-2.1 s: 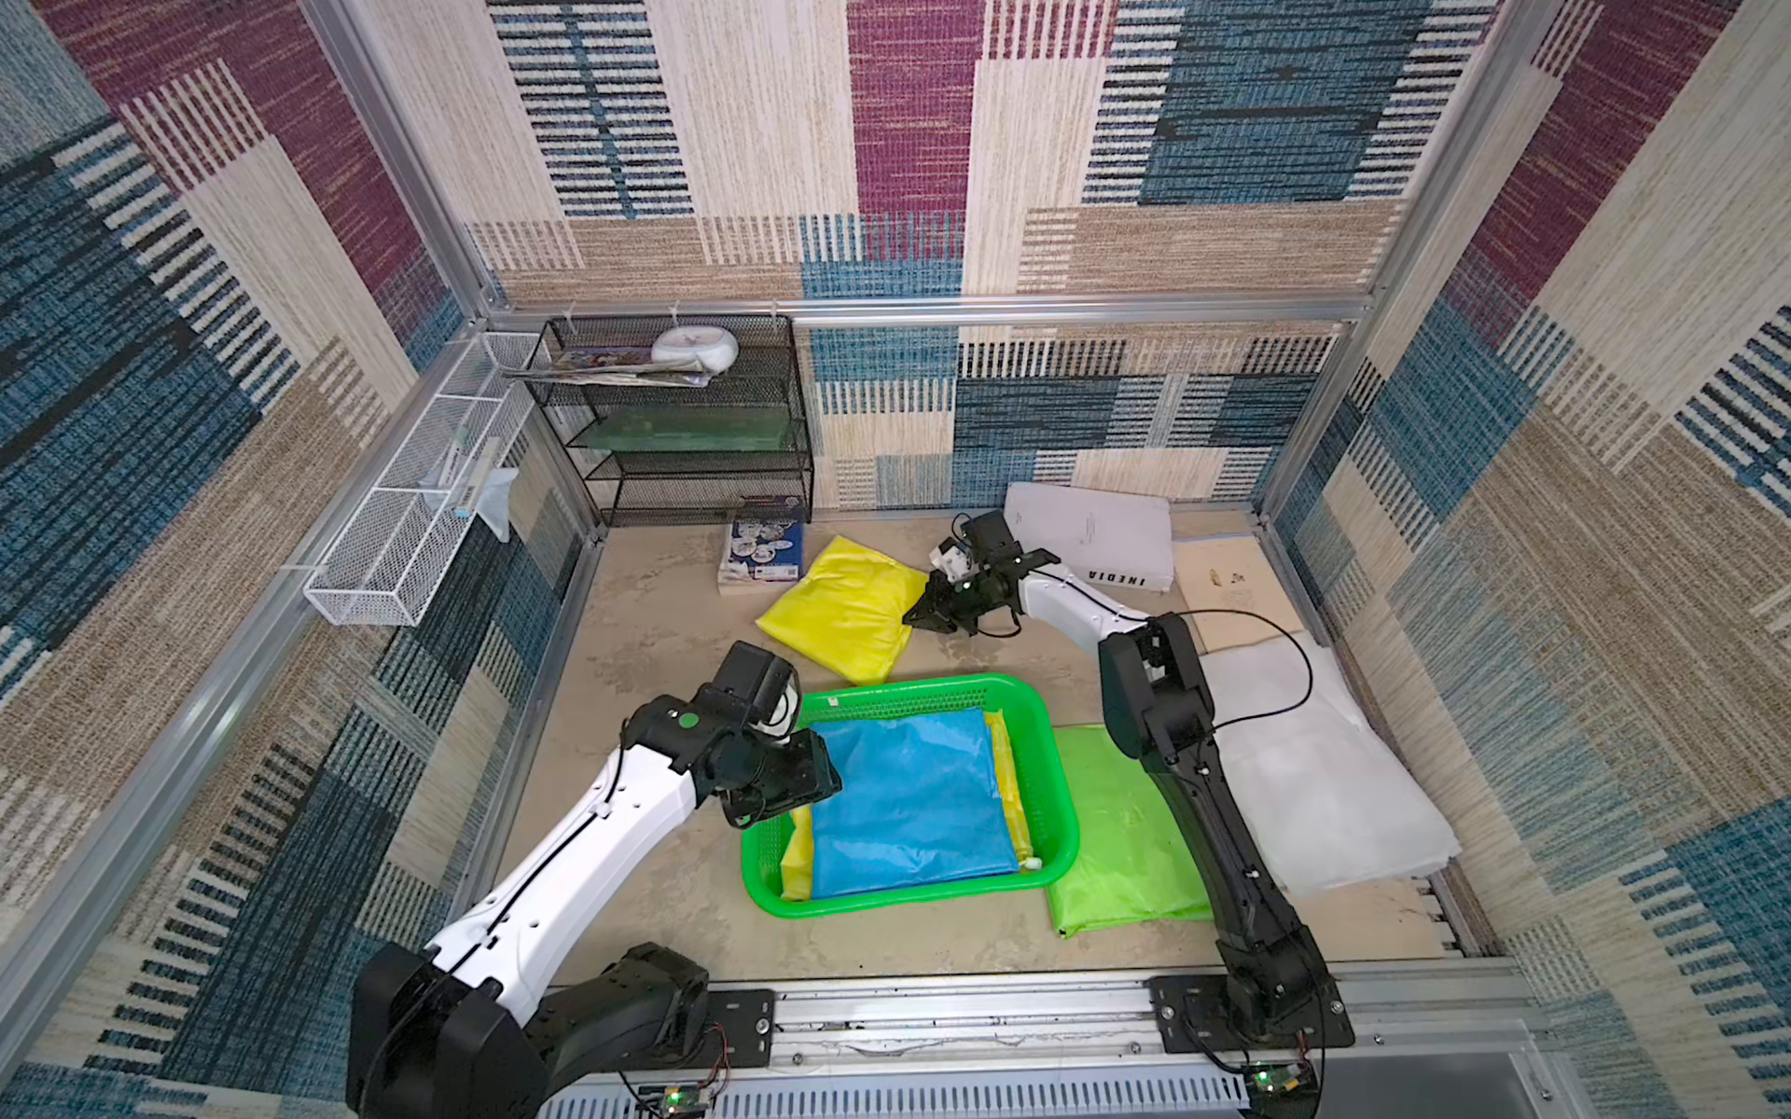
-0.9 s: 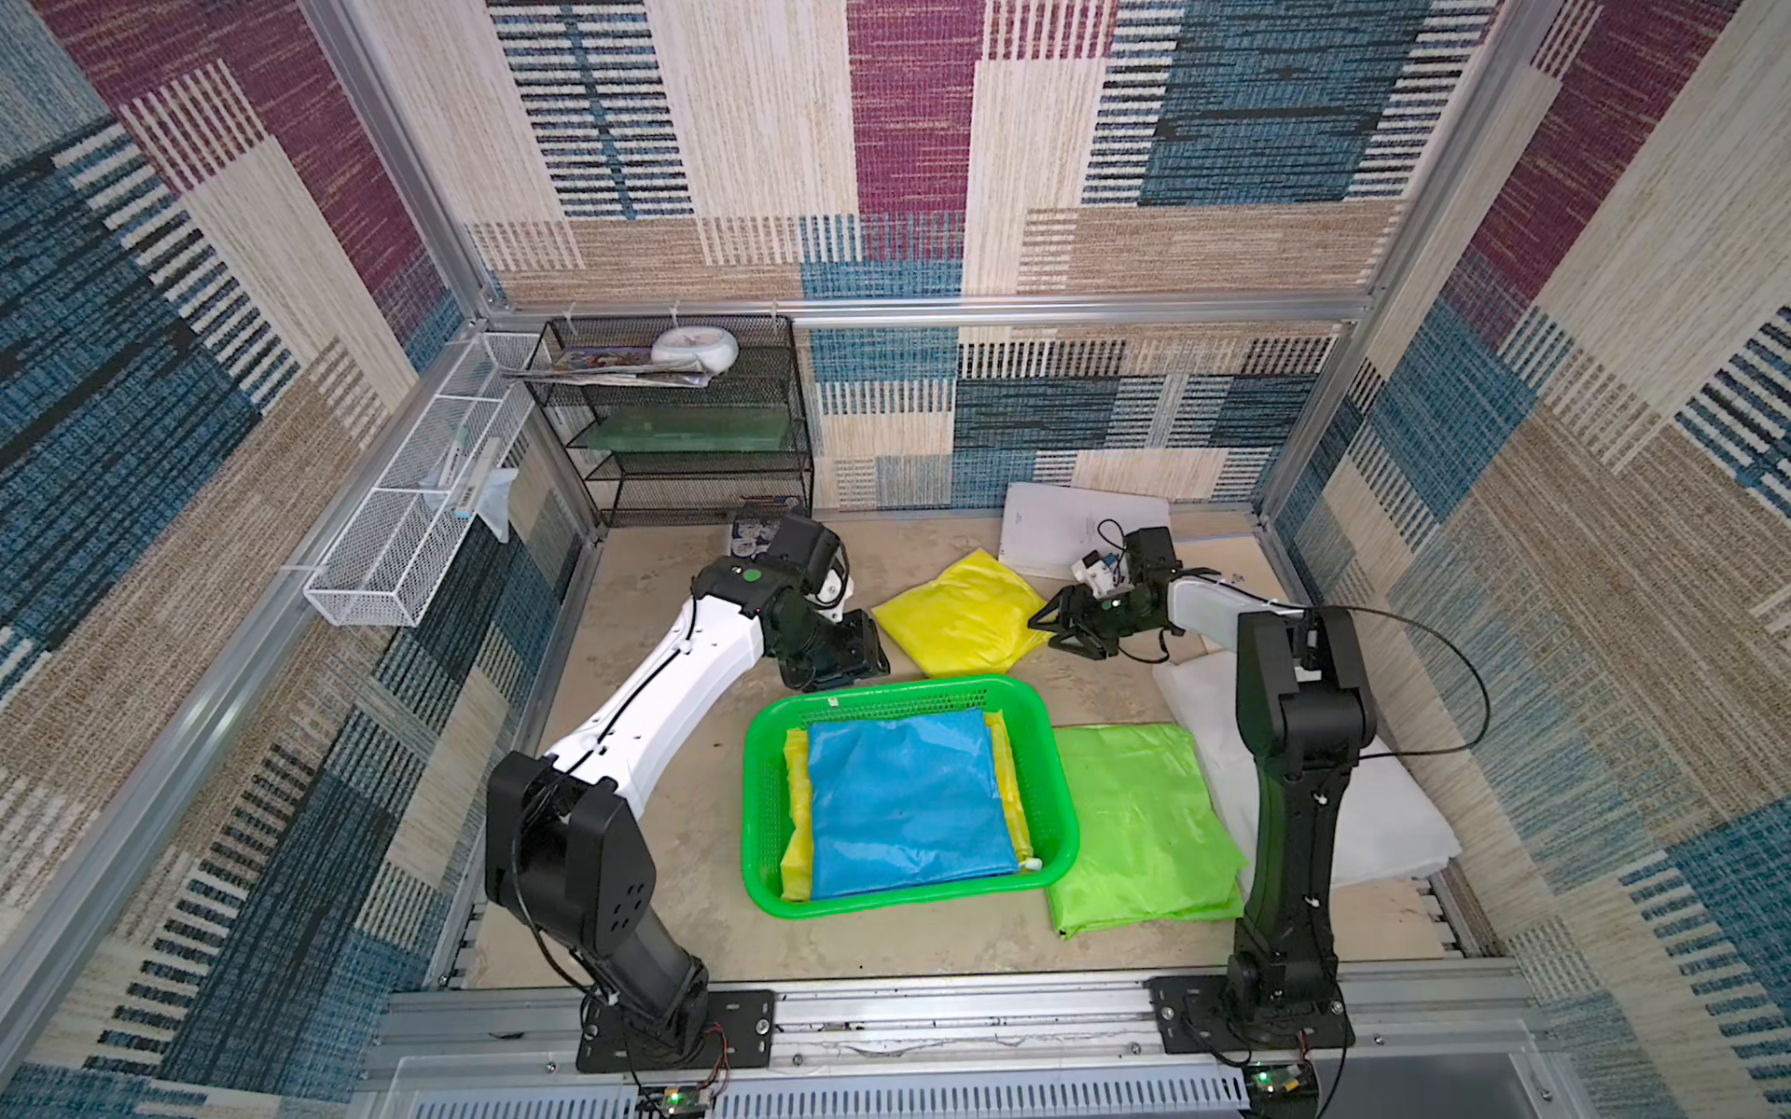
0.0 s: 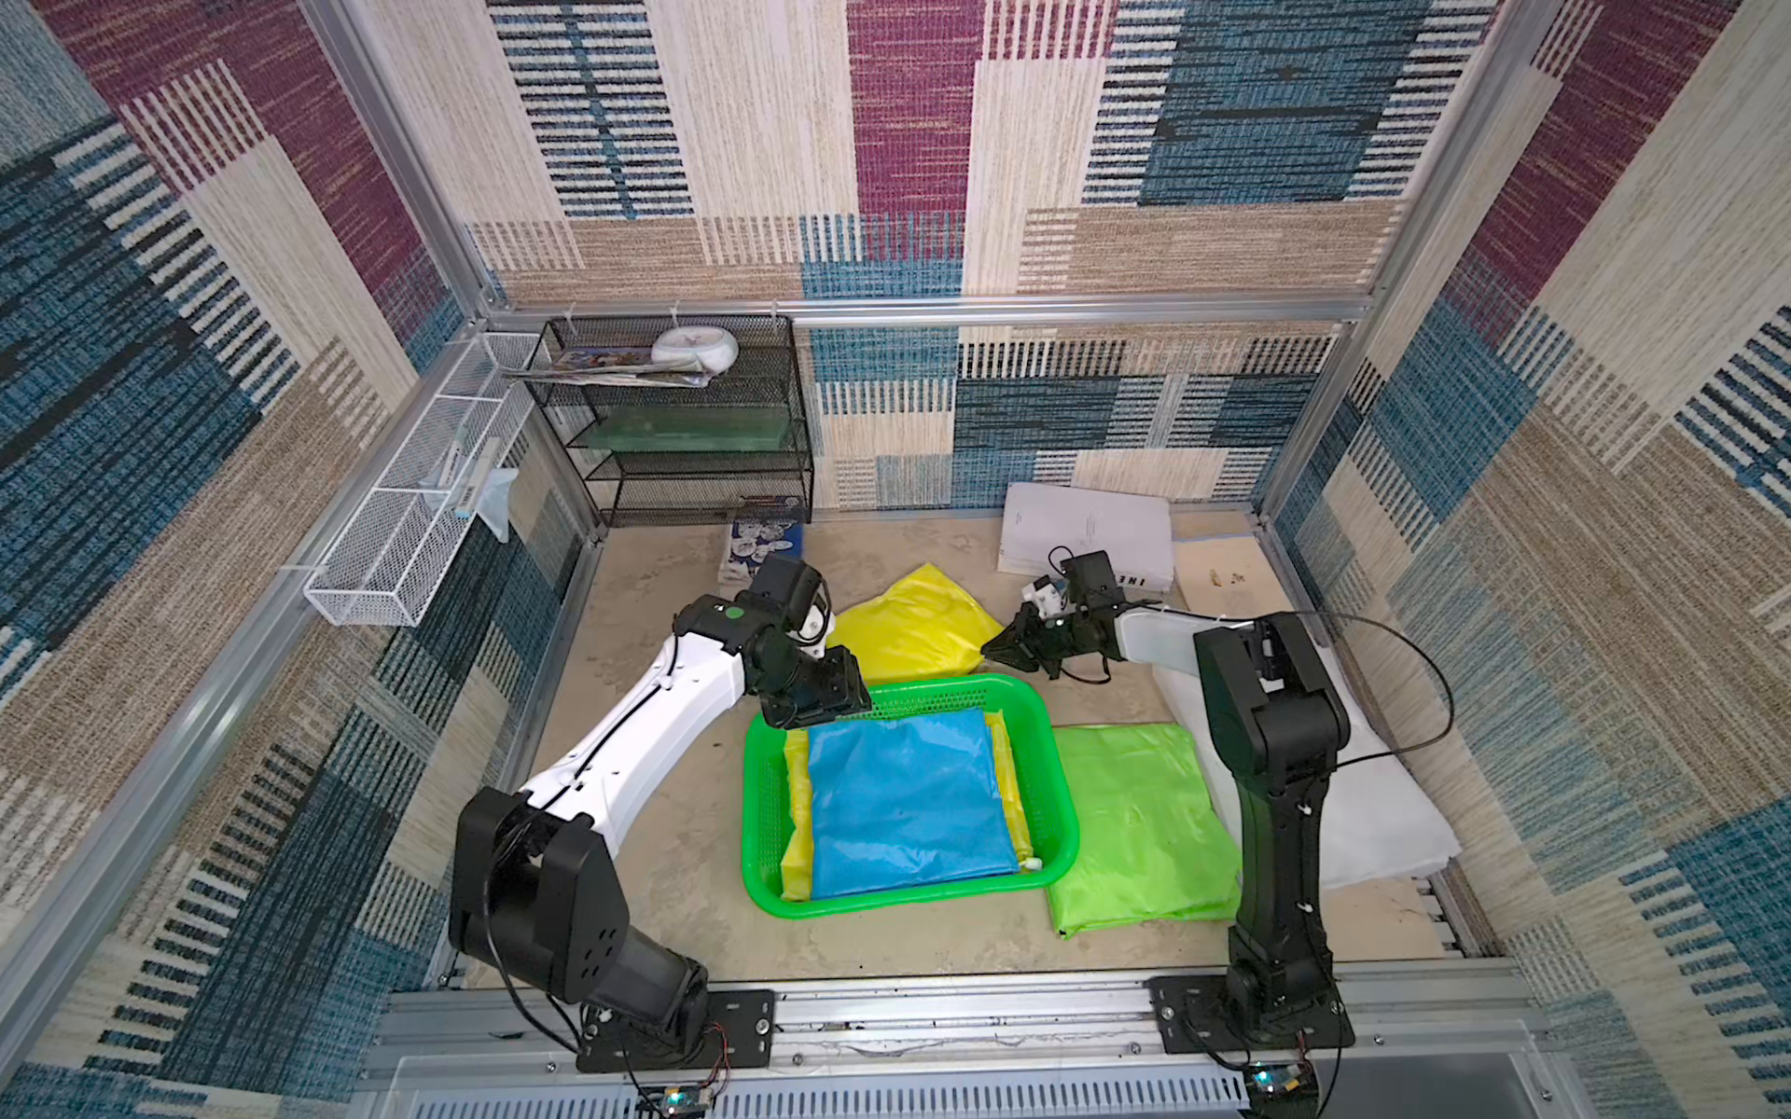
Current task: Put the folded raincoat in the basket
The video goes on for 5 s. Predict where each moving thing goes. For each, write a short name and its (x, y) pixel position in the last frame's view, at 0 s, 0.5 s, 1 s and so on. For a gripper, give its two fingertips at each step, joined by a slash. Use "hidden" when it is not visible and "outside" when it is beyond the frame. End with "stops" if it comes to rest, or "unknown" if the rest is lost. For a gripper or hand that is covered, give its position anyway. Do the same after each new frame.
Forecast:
yellow folded raincoat: (918, 629) (912, 627) (931, 634) (949, 642) (958, 646) (953, 645) (951, 642) (932, 624) (932, 624) (932, 624) (926, 590)
robot's left gripper: (836, 716)/(870, 706) (817, 716)/(852, 705) (812, 724)/(847, 713) (813, 723)/(847, 712) (831, 696)/(863, 683) (835, 659)/(866, 648) (842, 651)/(873, 639) (838, 621)/(872, 610) (852, 645)/(879, 635) (876, 637)/(876, 637) (863, 599)/(865, 598)
robot's right gripper: (983, 649)/(985, 651) (1000, 582)/(1027, 597) (969, 597)/(988, 609) (995, 623)/(995, 623) (1010, 658)/(1028, 678) (1006, 637)/(1022, 651) (1012, 640)/(1013, 641) (995, 623)/(997, 625) (993, 626)/(994, 628) (993, 627)/(994, 629) (987, 591)/(989, 592)

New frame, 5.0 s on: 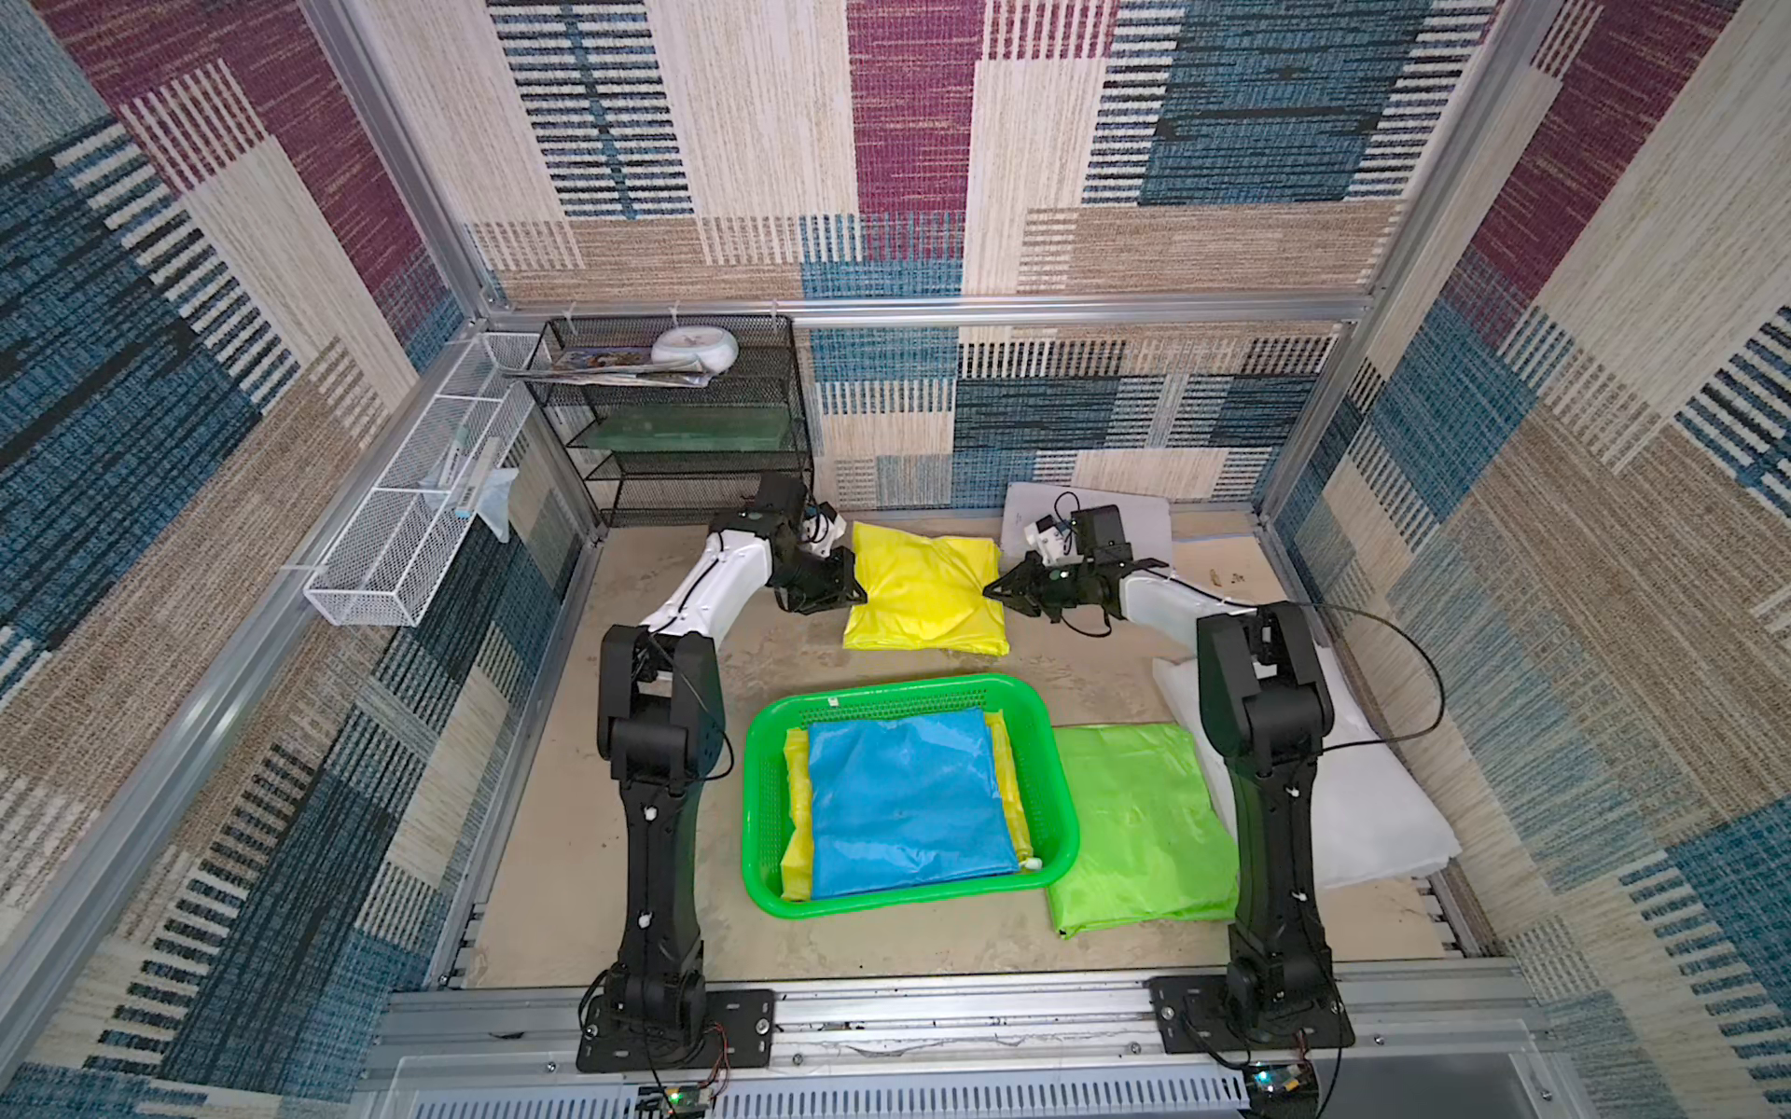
yellow folded raincoat: (926, 590) (912, 571) (912, 752) (912, 784) stops
robot's left gripper: (863, 599)/(865, 598) (838, 591)/(841, 590) (831, 792)/(834, 791) (827, 813)/(829, 812) (793, 824)/(831, 807) (799, 781)/(827, 770) (856, 794)/(860, 793) (861, 827)/(862, 827) (845, 850)/(847, 850) (866, 815)/(868, 814) (855, 840)/(856, 840)
robot's right gripper: (987, 591)/(989, 592) (986, 561)/(988, 563) (989, 723)/(991, 724) (981, 759)/(983, 760) (972, 760)/(992, 765) (972, 769)/(989, 773) (967, 734)/(988, 736) (933, 726)/(936, 727) (970, 711)/(972, 711) (954, 751)/(957, 751) (982, 851)/(985, 850)

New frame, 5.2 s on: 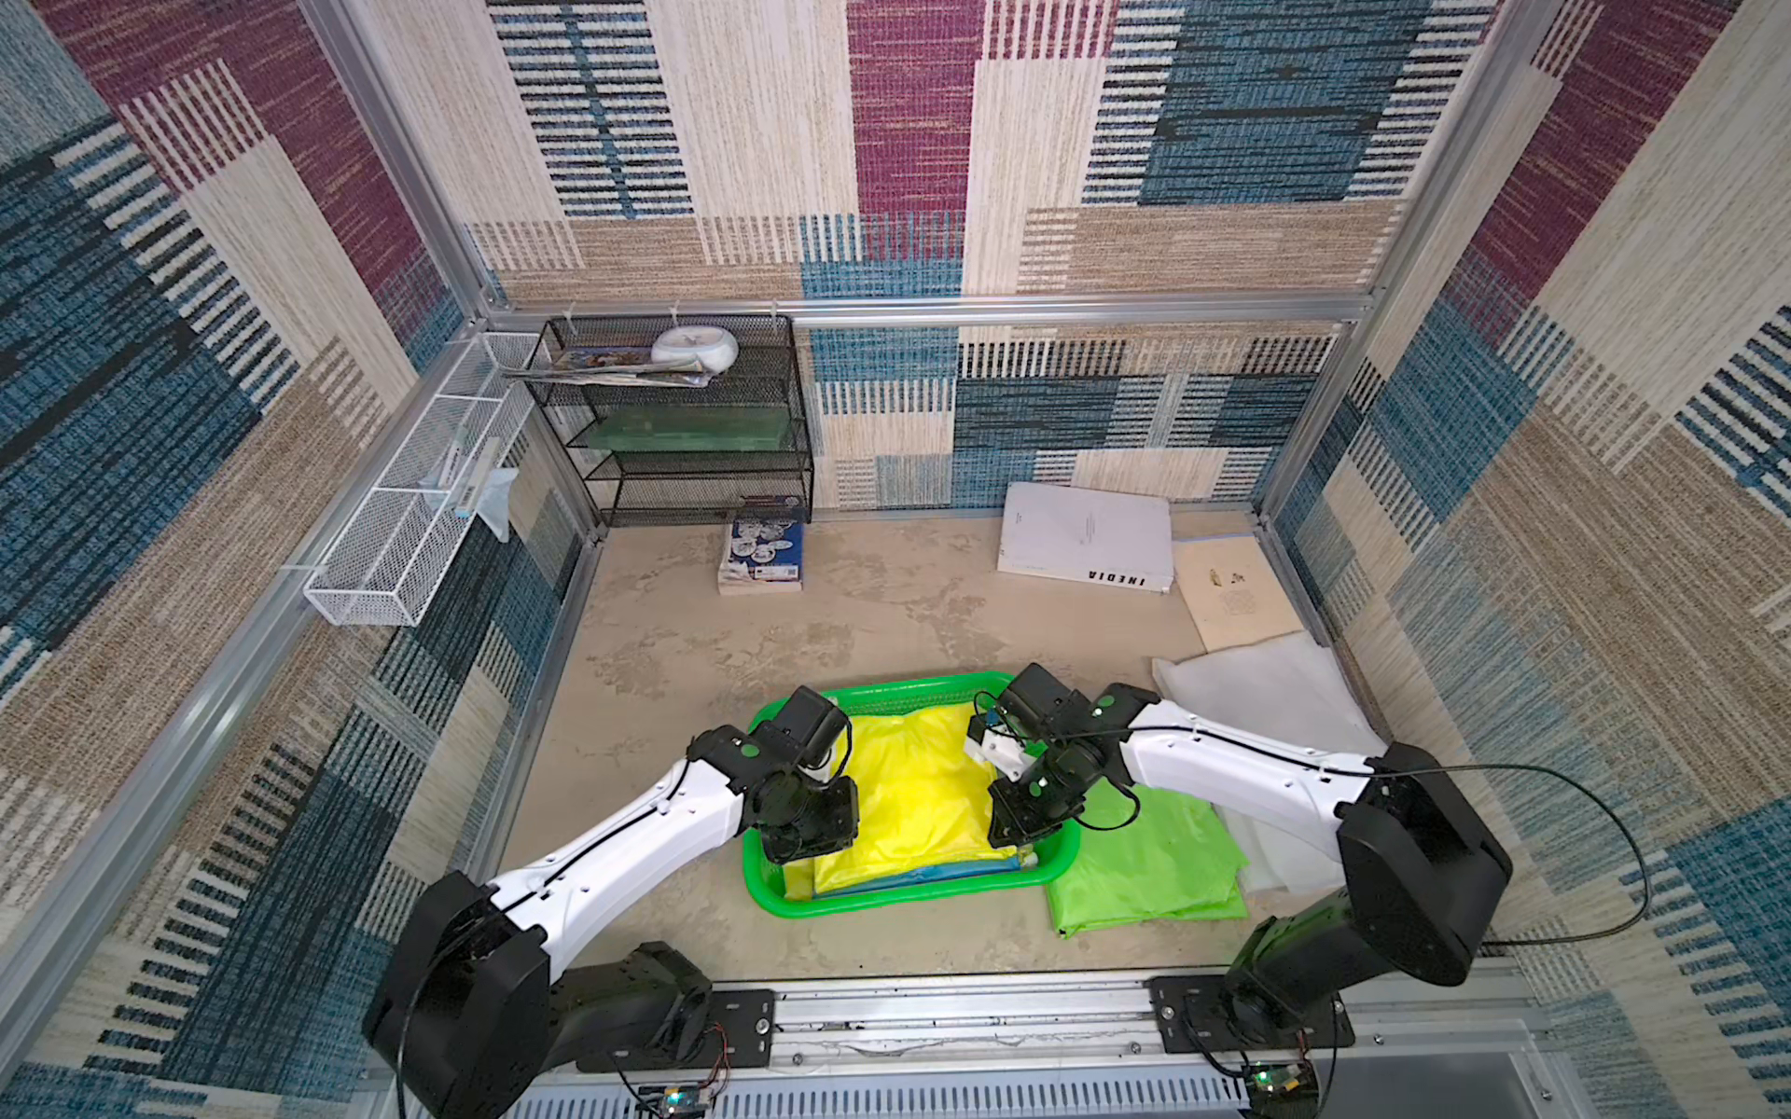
yellow folded raincoat: (909, 792) (909, 791) (909, 789) (834, 739) (786, 688) stops
lime green folded raincoat: (1136, 822) (1136, 822) (1136, 822) (1136, 822) (1136, 822) (1136, 822) (1068, 786) (1005, 753) stops
green plastic basket: (909, 794) (909, 794) (909, 794) (837, 744) (786, 691) stops
robot's left gripper: (848, 843)/(849, 842) (846, 794)/(859, 790) (828, 791)/(867, 782) (825, 785)/(864, 775) (815, 785)/(856, 776) (830, 775)/(869, 767) (838, 778)/(875, 770) (899, 768)/(933, 764) (1013, 776)/(1036, 777) (989, 785)/(1010, 789) (975, 789)/(995, 792)
robot's right gripper: (993, 842)/(996, 841) (968, 761)/(996, 749) (1036, 765)/(1073, 756) (961, 714)/(970, 715) (892, 654)/(926, 659) (1050, 772)/(1079, 776) (970, 745)/(992, 752) (1031, 699)/(1062, 711) (1087, 752)/(1119, 769) (1080, 764)/(1105, 780) (1073, 764)/(1082, 771)

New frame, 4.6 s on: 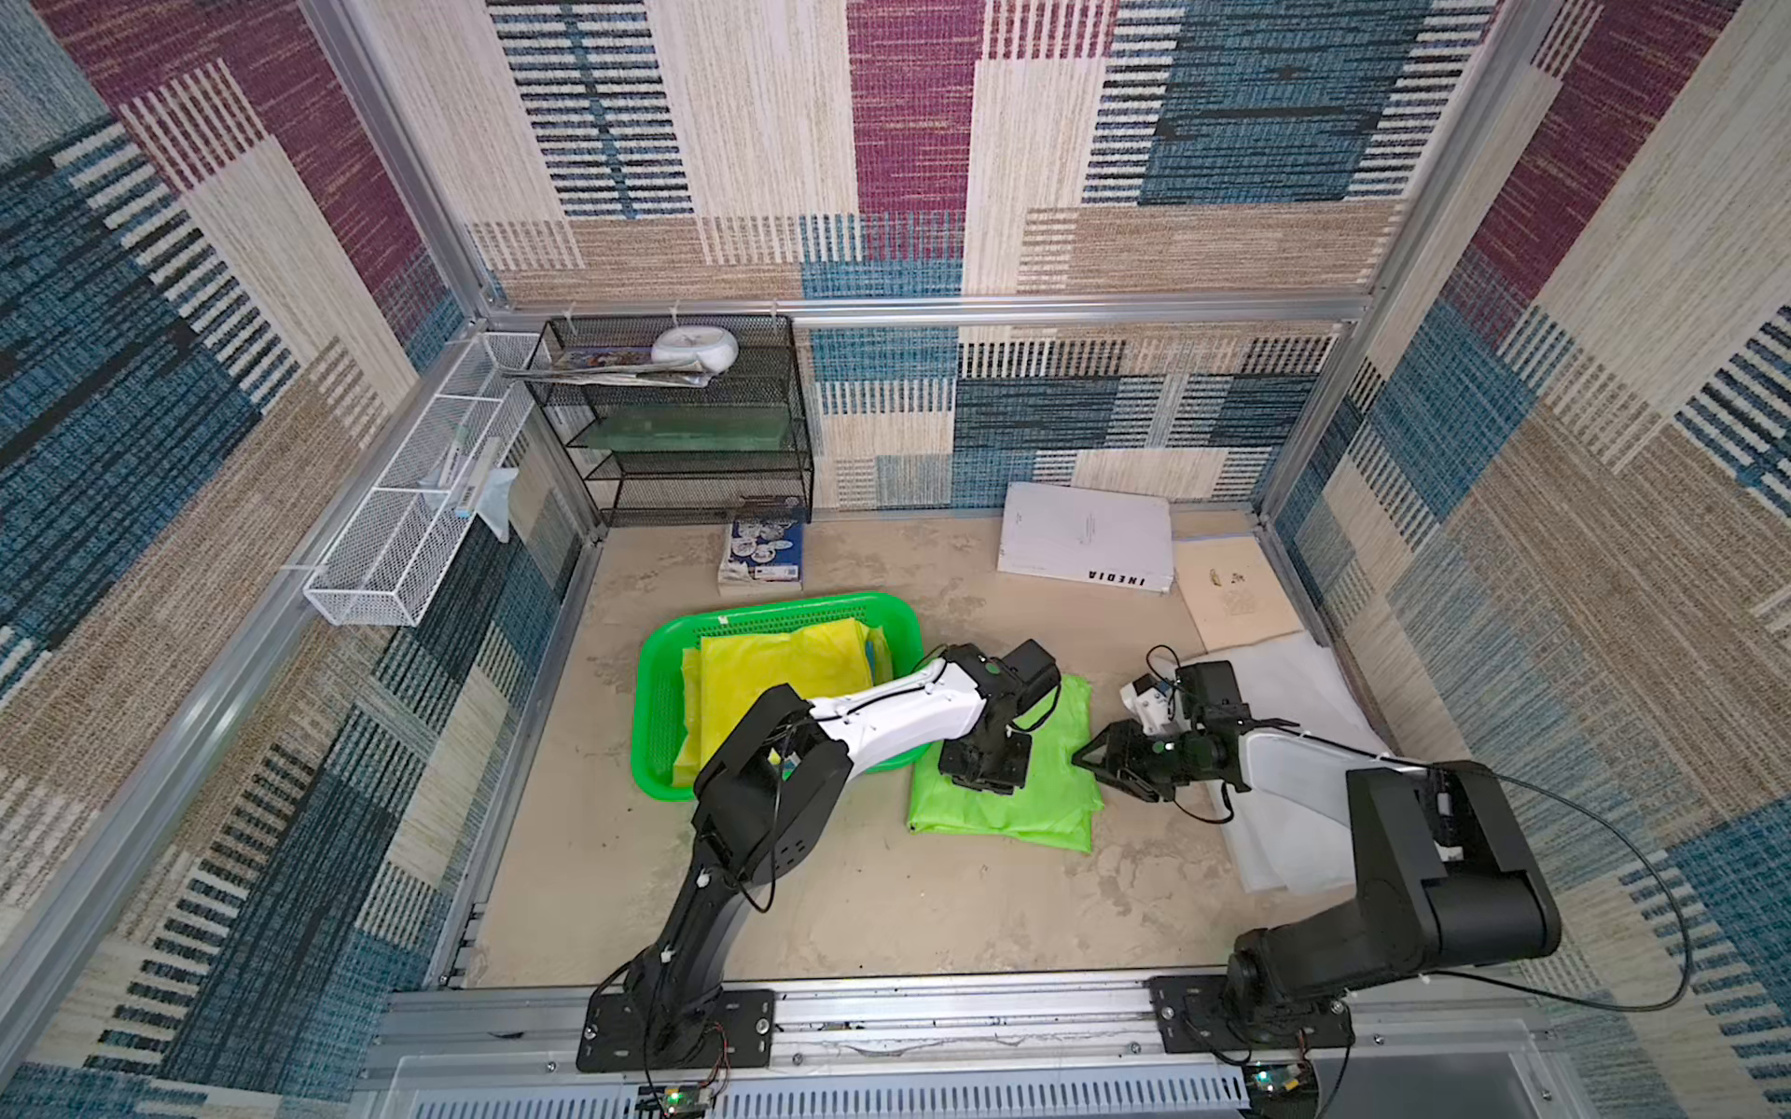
lime green folded raincoat: (1005, 755) (1009, 751) (1053, 746) (1076, 744) (1072, 741) (1073, 737) (1046, 684) (912, 648) (797, 667) (781, 683) (781, 688)
robot's left gripper: (982, 788)/(1003, 791) (973, 785)/(997, 790) (974, 745)/(1020, 754) (974, 733)/(1014, 738) (986, 731)/(1010, 732) (998, 723)/(999, 723) (1010, 667)/(1013, 668) (824, 645)/(826, 645) (689, 698)/(691, 697) (702, 714)/(704, 713) (693, 721)/(714, 713)
robot's right gripper: (1075, 761)/(1097, 776) (1079, 767)/(1082, 769) (1143, 756)/(1145, 757) (1155, 761)/(1156, 762) (1148, 765)/(1149, 766) (1146, 754)/(1147, 755) (1143, 685)/(1144, 686) (986, 615)/(987, 616) (846, 639)/(847, 639) (860, 679)/(861, 679) (864, 681)/(865, 682)

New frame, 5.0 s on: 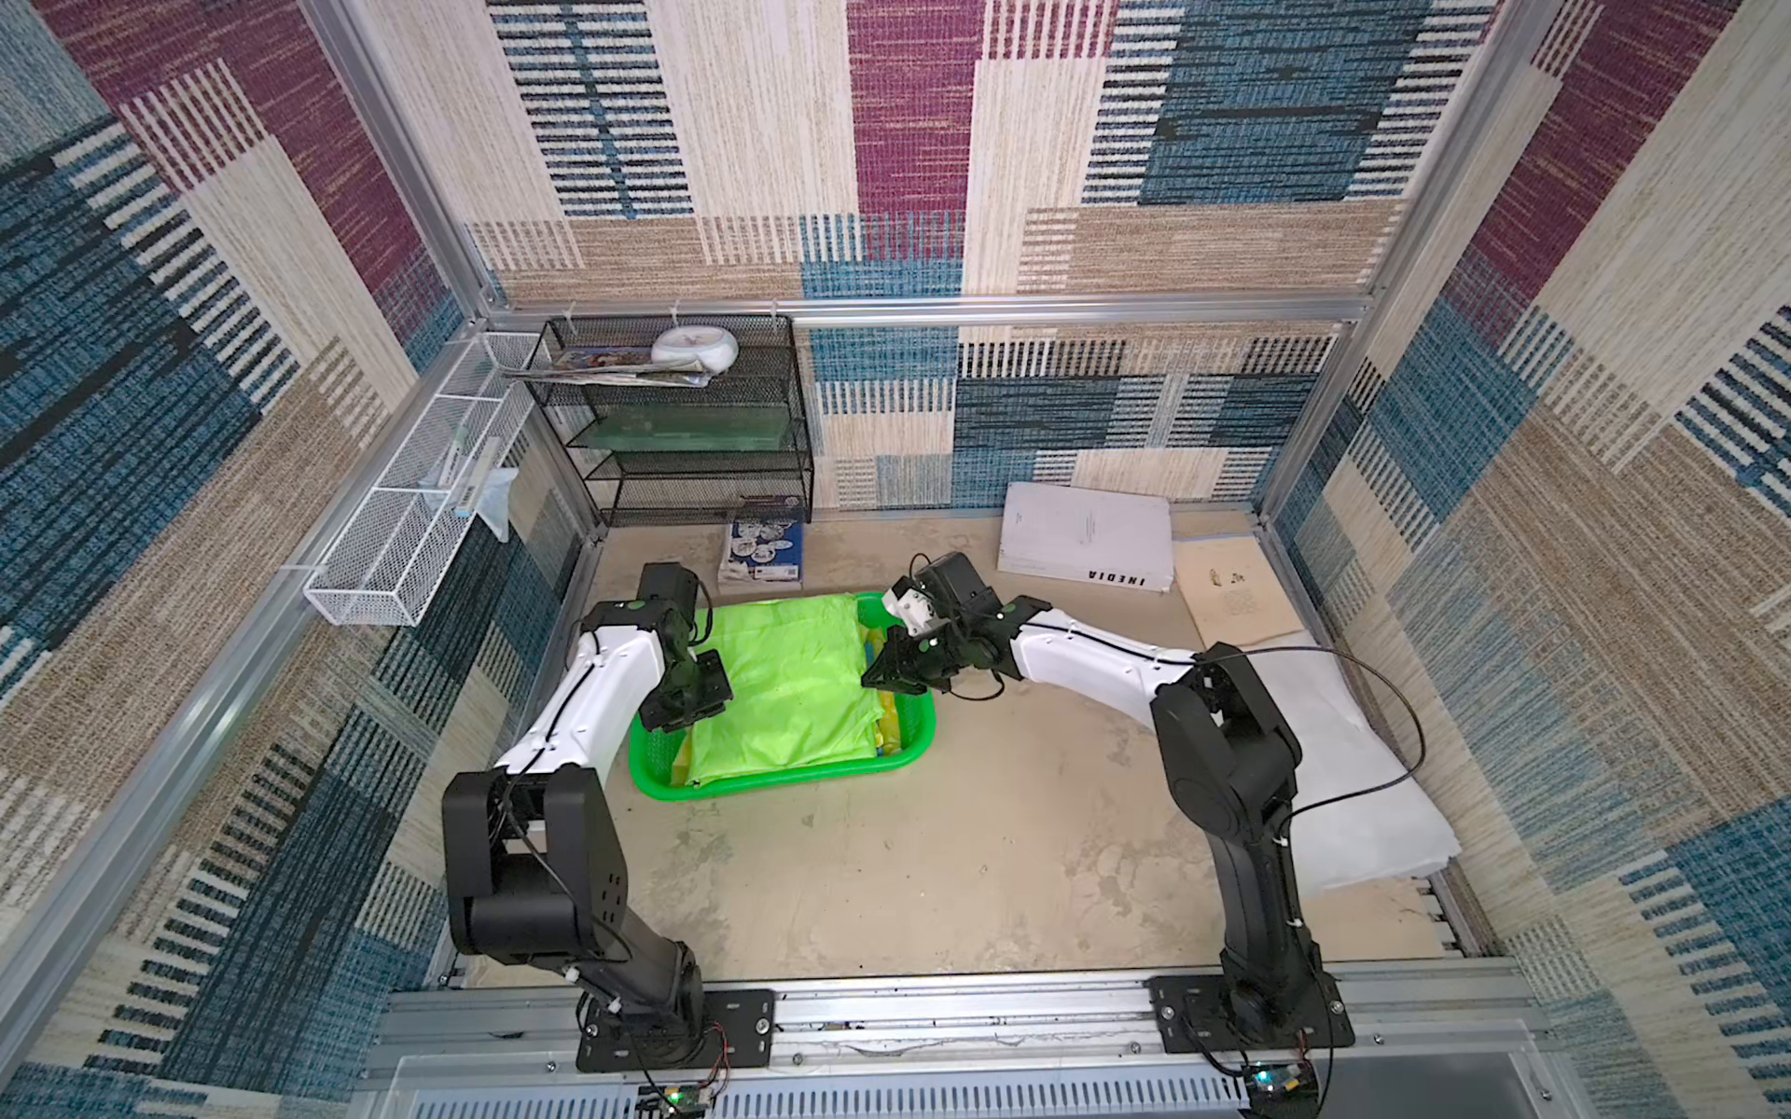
yellow folded raincoat: (784, 691) (784, 691) (784, 691) (923, 698) (948, 702) stops
lime green folded raincoat: (781, 688) (781, 688) (781, 688) (922, 693) (945, 696) (946, 703) (946, 706) (946, 701) stops
green plastic basket: (784, 694) (784, 694) (784, 694) (925, 701) (948, 704) stops
robot's left gripper: (693, 721)/(714, 712) (679, 703)/(714, 689) (690, 731)/(725, 717) (725, 720)/(758, 706) (882, 665)/(901, 661) (911, 645)/(925, 641) (901, 648)/(919, 644) (916, 630)/(931, 626) (897, 633)/(915, 627) (912, 760)/(922, 758) (876, 719)/(907, 716)
robot's right gripper: (864, 681)/(865, 682) (875, 640)/(908, 643) (910, 663)/(942, 661) (1058, 685)/(1096, 683) (992, 632)/(1007, 634) (976, 645)/(988, 649) (985, 644)/(997, 648) (979, 628)/(991, 633) (995, 631)/(1008, 635) (979, 732)/(992, 736) (1004, 669)/(1038, 672)

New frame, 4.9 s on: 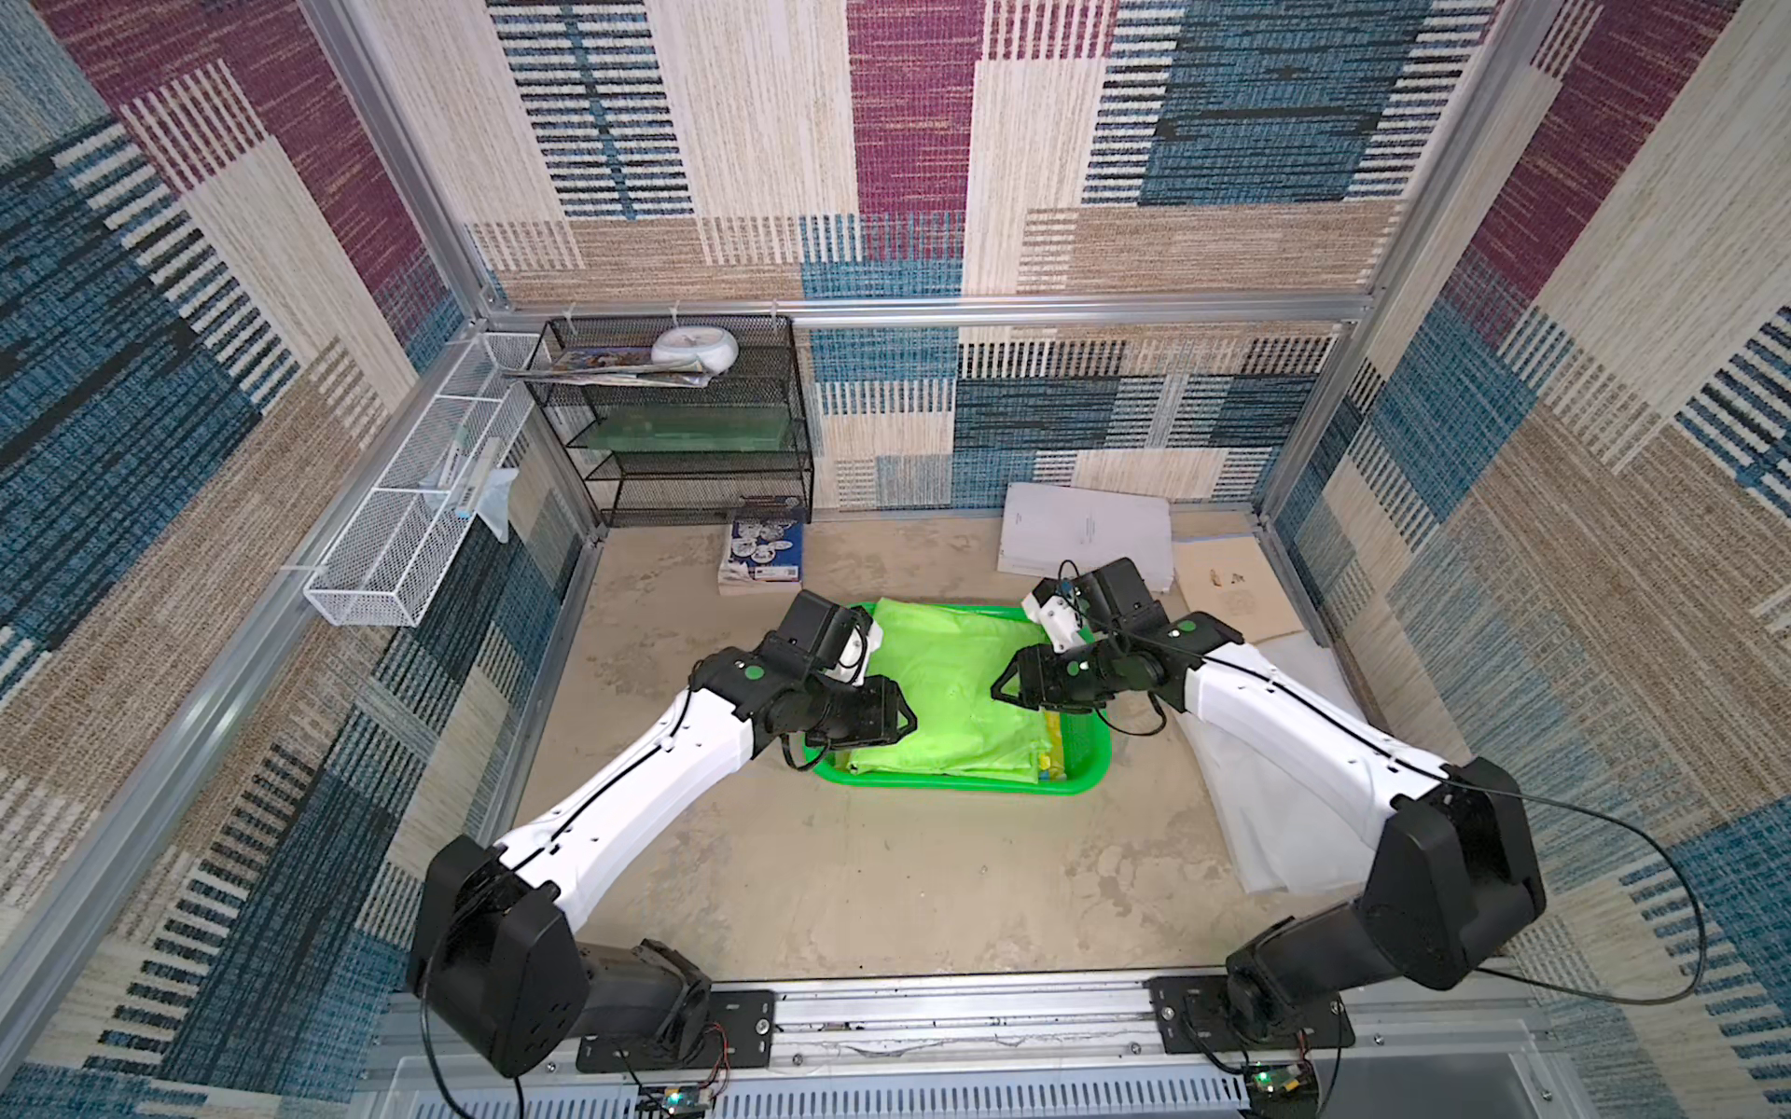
yellow folded raincoat: (954, 697) (954, 697) (847, 685) (817, 683) (817, 683) (817, 683) (817, 683) (815, 682) (807, 680) (804, 680) (769, 677)
lime green folded raincoat: (951, 691) (951, 691) (844, 679) (817, 677) (817, 677) (817, 677) (817, 677) (814, 676) (804, 674) (801, 674) (766, 671)
white folded raincoat: (1304, 764) (1304, 764) (1304, 764) (1304, 764) (1296, 767) (1210, 747) (1188, 745) (1061, 745) stops
green plastic basket: (957, 697) (957, 697) (847, 687) (817, 685) (817, 685) (817, 685) (817, 685) (815, 685) (807, 683) (803, 683) (766, 682)
robot's left gripper: (883, 728)/(914, 724) (851, 729)/(882, 727) (860, 726)/(888, 725) (861, 723)/(889, 720) (864, 733)/(893, 730) (870, 727)/(898, 723) (870, 736)/(898, 732) (876, 734)/(903, 729) (979, 733)/(1008, 735) (1050, 744)/(1071, 746) (967, 718)/(987, 717)
robot's right gripper: (994, 692)/(1023, 695) (1081, 693)/(1122, 699) (964, 688)/(994, 693) (1150, 651)/(1189, 670) (1154, 708)/(1187, 724) (1067, 643)/(1102, 658) (1155, 724)/(1189, 741) (1054, 688)/(1088, 698) (1115, 718)/(1151, 733) (1136, 721)/(1178, 738) (1130, 724)/(1170, 742)

